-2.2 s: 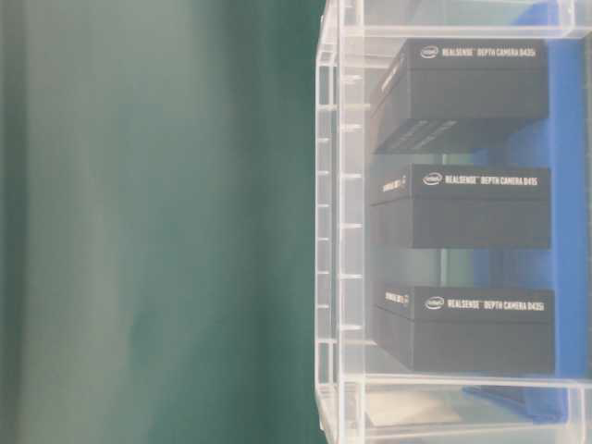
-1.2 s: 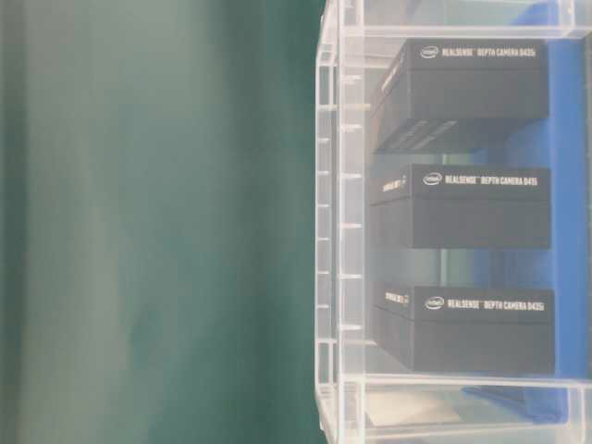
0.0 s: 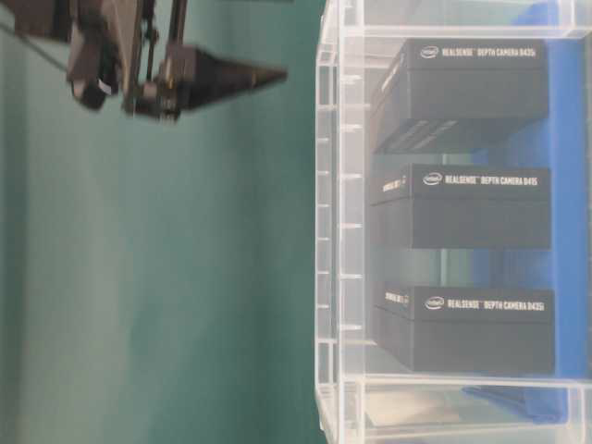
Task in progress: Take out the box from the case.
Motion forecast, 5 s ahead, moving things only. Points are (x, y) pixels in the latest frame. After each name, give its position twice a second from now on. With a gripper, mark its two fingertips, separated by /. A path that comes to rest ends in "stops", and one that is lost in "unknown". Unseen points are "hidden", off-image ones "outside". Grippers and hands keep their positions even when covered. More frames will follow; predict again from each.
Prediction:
robot's right gripper: (276, 94)/outside (289, 214)/(308, 115) (299, 264)/(320, 166) (300, 265)/(320, 166) (303, 264)/(323, 166) (321, 267)/(338, 168) (341, 264)/(355, 165) (362, 268)/(374, 168) (377, 265)/(389, 167) (411, 268)/(420, 171) (419, 256)/(425, 183)

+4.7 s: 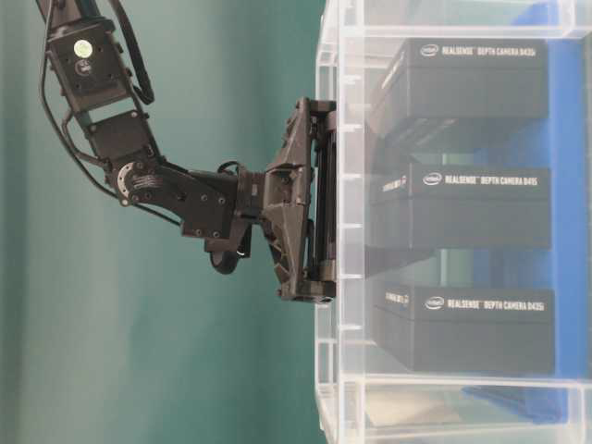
black RealSense D415 box: (461, 206) (461, 200) (450, 199) (388, 196) (293, 196) (231, 196) (217, 196) (208, 198) (209, 192) (197, 197) (188, 186)
robot's right gripper: (418, 268)/(426, 171) (419, 255)/(426, 182) (419, 254)/(425, 180) (338, 249)/(344, 175) (232, 247)/(241, 175) (178, 243)/(189, 173) (171, 242)/(182, 172) (163, 244)/(174, 174) (164, 238)/(174, 168) (148, 247)/(159, 171) (131, 246)/(141, 156)

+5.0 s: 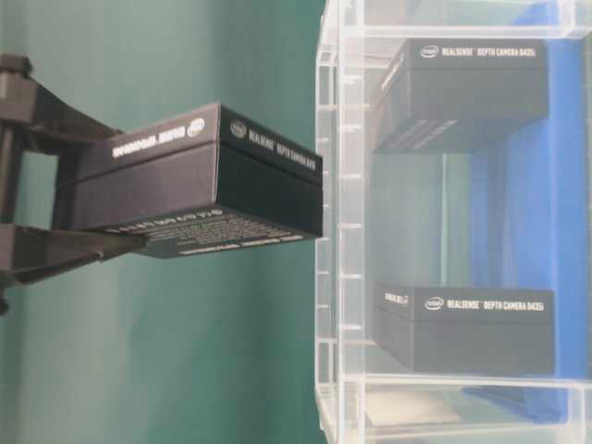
black RealSense D415 box: (188, 186) (170, 145) (153, 104) (153, 97) (263, 74) (505, 105) (567, 102) (583, 125) (583, 134) (585, 162) (585, 162)
robot's right gripper: (131, 246)/(141, 156) (90, 247)/(106, 131) (2, 213)/(36, 44) outside/(19, 28) (142, 197)/(161, 9) (457, 228)/(470, 42) outside outside outside (566, 259)/(583, 60) (537, 244)/(552, 46)

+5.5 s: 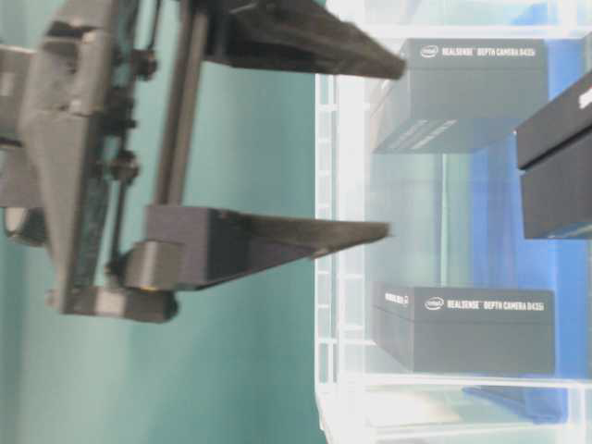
robot's left gripper: outside outside outside outside outside outside outside outside outside outside (218, 433)/(190, 332)
robot's right gripper: (362, 254)/(389, 64) (264, 255)/(296, 61) (232, 208)/(251, 13) outside outside outside outside outside outside outside outside

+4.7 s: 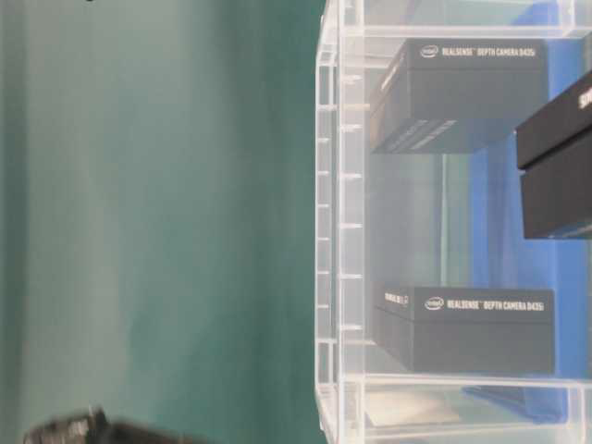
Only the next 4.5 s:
robot's left gripper: outside/(216, 442) (217, 383)/(188, 282) (222, 355)/(196, 253) (227, 360)/(204, 257) (230, 361)/(208, 259) (271, 368)/(254, 266) (337, 371)/(325, 268) (381, 364)/(372, 263) (399, 373)/(392, 273) (407, 376)/(400, 275)

